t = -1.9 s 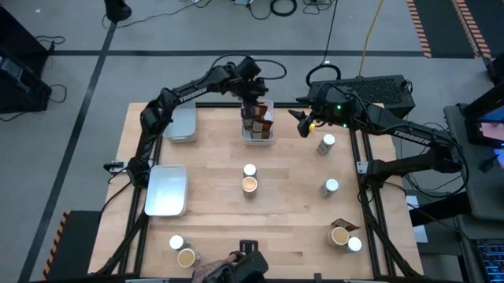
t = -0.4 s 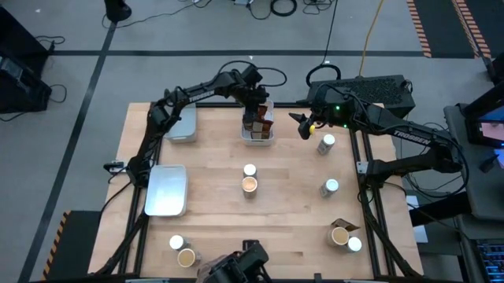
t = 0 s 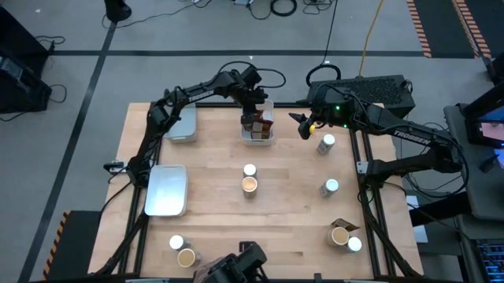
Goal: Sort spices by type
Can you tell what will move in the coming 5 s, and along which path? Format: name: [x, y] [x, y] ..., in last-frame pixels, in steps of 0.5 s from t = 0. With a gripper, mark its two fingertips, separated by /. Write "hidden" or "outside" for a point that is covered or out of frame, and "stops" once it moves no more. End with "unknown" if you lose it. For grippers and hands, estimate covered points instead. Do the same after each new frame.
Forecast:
robot's left gripper: [256, 112]/[256, 113] [254, 114]/[255, 115] [255, 111]/[255, 115] [257, 101]/[257, 106] [242, 102]/[242, 106] [250, 91]/[249, 96] [250, 92]/[249, 96] [250, 92]/[249, 96] [251, 94]/[250, 98] [251, 94]/[250, 98] [257, 98]/[255, 102]
robot's right gripper: [289, 113]/[296, 104] [289, 113]/[296, 104] [289, 113]/[296, 104] [289, 114]/[295, 104] [299, 138]/[303, 128] [336, 193]/[340, 183] [348, 226]/[352, 216] [352, 231]/[356, 220] [345, 230]/[350, 221] [346, 225]/[347, 223] [348, 224]/[348, 224]

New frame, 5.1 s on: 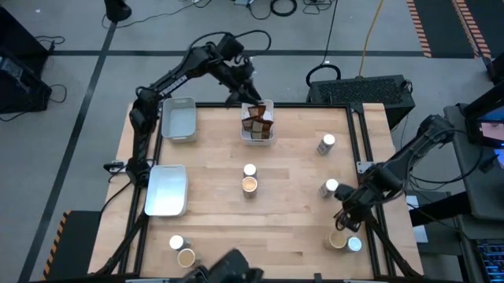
brown spice packet: [344, 218] [326, 197] [307, 176] [291, 159] [287, 158] [286, 155] [285, 153] [287, 143] [291, 128] [302, 113] [305, 111]
robot's left gripper: [262, 102]/[259, 106] [286, 123]/[282, 128] [299, 145]/[295, 149] [300, 147]/[297, 151] [297, 146]/[295, 150] [296, 146]/[294, 150] [295, 148]/[295, 148] [294, 143]/[294, 143] [289, 129]/[289, 129] [302, 108]/[302, 108] [305, 106]/[305, 106]
robot's right gripper: [350, 219]/[350, 219] [334, 191]/[334, 191] [310, 170]/[310, 170] [295, 160]/[295, 160] [292, 158]/[292, 158] [291, 152]/[291, 152] [291, 153]/[291, 153] [292, 153]/[294, 150] [312, 137]/[317, 130] [310, 122]/[314, 115] [309, 116]/[312, 110]

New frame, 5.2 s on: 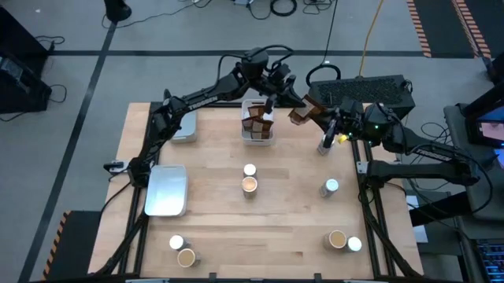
brown spice packet: [306, 111] [306, 116] [303, 133] [297, 139] [297, 138] [297, 134] [287, 115] [270, 89] [260, 90] [258, 101] [258, 108]
robot's left gripper: [305, 107]/[305, 107] [305, 111]/[303, 114] [304, 119]/[301, 123] [301, 125]/[299, 130] [300, 127]/[298, 130] [299, 129]/[298, 129] [291, 109]/[291, 109] [271, 82]/[271, 82] [261, 85]/[261, 85] [261, 97]/[261, 97] [260, 103]/[260, 103]
robot's right gripper: [309, 114]/[310, 112] [308, 120]/[308, 120] [305, 133]/[305, 133] [299, 138]/[299, 138] [299, 138]/[299, 138] [299, 138]/[300, 135] [307, 134]/[310, 128] stops

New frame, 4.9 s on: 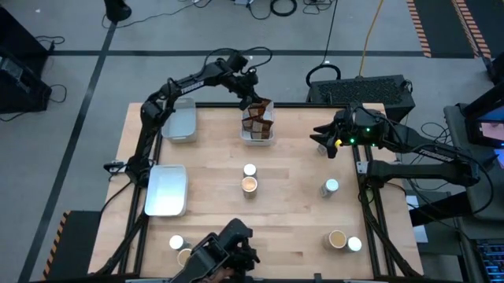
robot's left gripper: [261, 102]/[261, 102] [256, 104]/[256, 104] [256, 103]/[256, 105] [253, 92]/[254, 95] [248, 120]/[248, 124] [241, 154]/[242, 159] [229, 150]/[230, 155] [215, 157]/[216, 162] [240, 150]/[241, 155] [257, 150]/[258, 162] [257, 154]/[262, 166]
robot's right gripper: [310, 136]/[313, 130] [310, 136]/[313, 130] [310, 136]/[313, 130] [309, 133]/[312, 128] [306, 132]/[309, 125] [297, 144]/[297, 135] [298, 143]/[299, 134] [288, 138]/[289, 130] [282, 146]/[283, 140] [291, 158]/[292, 151] [298, 163]/[299, 156]

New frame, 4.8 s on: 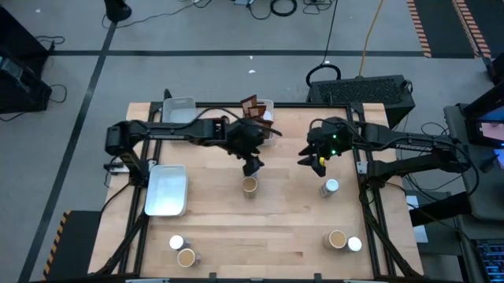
white-lidded spice jar: [250, 174] [250, 174] [250, 174] [250, 174] [250, 174] [250, 174] [249, 173] [242, 157] [215, 123] [188, 102] [184, 101]
robot's left gripper: [260, 152]/[264, 164] [254, 158]/[261, 167] [246, 158]/[255, 166] [248, 161]/[258, 169] [248, 165]/[257, 173] [246, 165]/[255, 174] [247, 166]/[254, 173] [239, 151]/[247, 158] [210, 114]/[219, 118] [182, 94]/[192, 95] [177, 95]/[187, 94]

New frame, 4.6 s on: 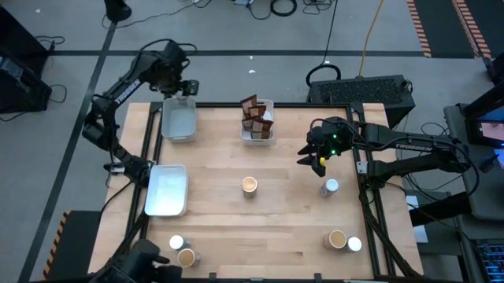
white-lidded spice jar: [183, 99] [185, 102] [187, 105] [188, 107] [188, 108] [188, 108] [188, 108] hidden [188, 108] stops
white-lidded spice jar: [329, 188] [329, 188] [329, 188] [329, 188] [329, 188] [329, 188] [329, 188] hidden [329, 188] [323, 184] [315, 179]
robot's left gripper: [178, 94]/[188, 95] [177, 96]/[187, 95] [183, 100]/[192, 100] [182, 102]/[194, 101] [182, 100]/[194, 100] [179, 93]/[191, 93] [204, 90]/[215, 94] [250, 100]/[257, 111] [265, 114]/[270, 127] stops
robot's right gripper: [297, 162]/[298, 155] [297, 162]/[298, 155] [297, 162]/[298, 155] [297, 162]/[298, 155] [297, 162]/[298, 155] [297, 162]/[298, 155] [296, 164]/[297, 157] [311, 192]/[312, 186] [349, 203]/[352, 196] [339, 196]/[341, 188] [325, 191]/[327, 183]

